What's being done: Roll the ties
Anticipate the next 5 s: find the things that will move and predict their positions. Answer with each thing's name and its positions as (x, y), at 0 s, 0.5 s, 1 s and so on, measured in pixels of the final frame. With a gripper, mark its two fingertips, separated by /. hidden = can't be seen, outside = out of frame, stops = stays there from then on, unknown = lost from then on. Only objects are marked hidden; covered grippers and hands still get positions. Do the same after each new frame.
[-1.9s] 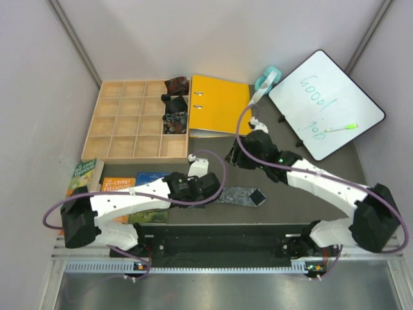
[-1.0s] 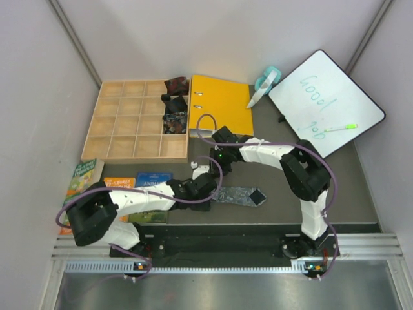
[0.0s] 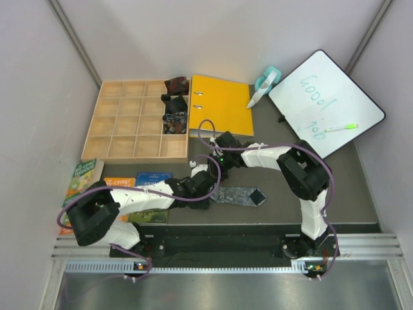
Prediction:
grey patterned tie: (235, 196) (233, 195) (231, 194) (230, 194) (230, 194) (231, 194) (232, 194) (232, 194) (232, 194) (218, 190) (213, 189)
robot's left gripper: (204, 205)/(209, 205) (203, 205)/(208, 205) (199, 205)/(204, 205) (189, 194)/(199, 195) (188, 186)/(196, 186) (192, 187)/(202, 187) (196, 190)/(207, 190) (202, 192)/(210, 191) (203, 191)/(209, 191) (190, 187)/(195, 187) (184, 184)/(189, 185)
robot's right gripper: (203, 186)/(204, 186) (203, 184)/(205, 184) (208, 156)/(211, 157) (210, 185)/(212, 186) (208, 188)/(208, 188) (212, 190)/(213, 190) (215, 191)/(215, 191) (216, 192)/(216, 192) (216, 191)/(216, 191) (233, 189)/(236, 190) (238, 188)/(242, 189)

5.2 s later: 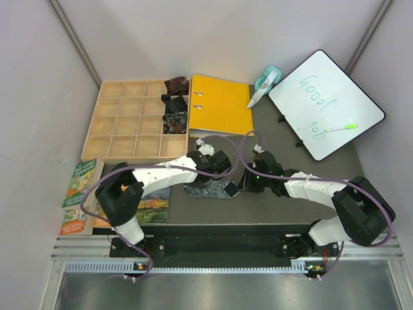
grey patterned tie: (212, 189) (215, 190) (219, 190) (222, 189) (222, 188) (218, 187) stops
robot's left gripper: (188, 182)/(192, 183) (195, 182)/(198, 183) (204, 184)/(206, 185) (212, 187)/(216, 189) (220, 188)/(229, 191) (216, 177)/(230, 180) (180, 178)/(194, 178) (181, 181)/(193, 179) (181, 182)/(192, 180) (188, 183)/(200, 181) (195, 184)/(207, 181)
robot's right gripper: (238, 188)/(241, 188) (253, 184)/(258, 185) (258, 181)/(264, 184) (258, 181)/(264, 184) (258, 181)/(264, 184) (258, 182)/(264, 185) (243, 183)/(248, 184) (206, 178)/(209, 178) (202, 187)/(204, 187) (208, 185)/(210, 185) (217, 186)/(218, 186)

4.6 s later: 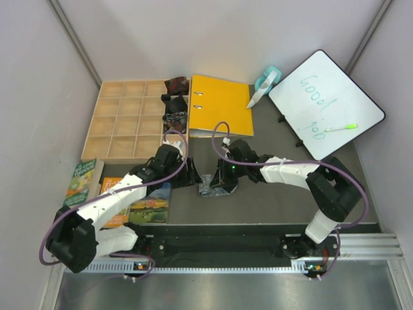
grey patterned tie: (217, 185) (218, 185) (219, 185) (220, 185) (224, 184) (229, 184) (233, 183) (227, 179) (205, 164) (185, 146) (177, 138)
robot's left gripper: (190, 184)/(202, 181) (196, 184)/(208, 181) (200, 183)/(212, 180) (204, 184)/(215, 182) (214, 186)/(226, 185) (220, 184)/(231, 183) (227, 183)/(232, 182) (225, 180)/(230, 180) (198, 163)/(204, 162) (181, 142)/(188, 142) (168, 135)/(174, 134)
robot's right gripper: (211, 185)/(213, 186) (218, 186)/(220, 186) (225, 187)/(226, 187) (228, 187)/(229, 188) (230, 188)/(232, 189) (241, 185)/(247, 186) (255, 185)/(264, 187) stops

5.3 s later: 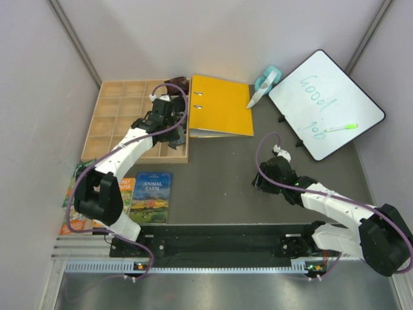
robot's left gripper: (170, 137)/(176, 136) (173, 140)/(179, 138) (171, 141)/(176, 140) (167, 148)/(172, 146) (165, 150)/(176, 146) (155, 147)/(176, 141) (146, 165)/(168, 160) (147, 167)/(169, 164) (145, 165)/(167, 162) stops
robot's right gripper: (254, 183)/(262, 185) (254, 183)/(262, 185) (254, 183)/(262, 185) (254, 183)/(262, 185) (253, 183)/(262, 185) (253, 184)/(262, 186) (253, 184)/(262, 186) (253, 184)/(262, 186) (253, 181)/(262, 183) (256, 178)/(271, 179) (258, 177)/(272, 178)

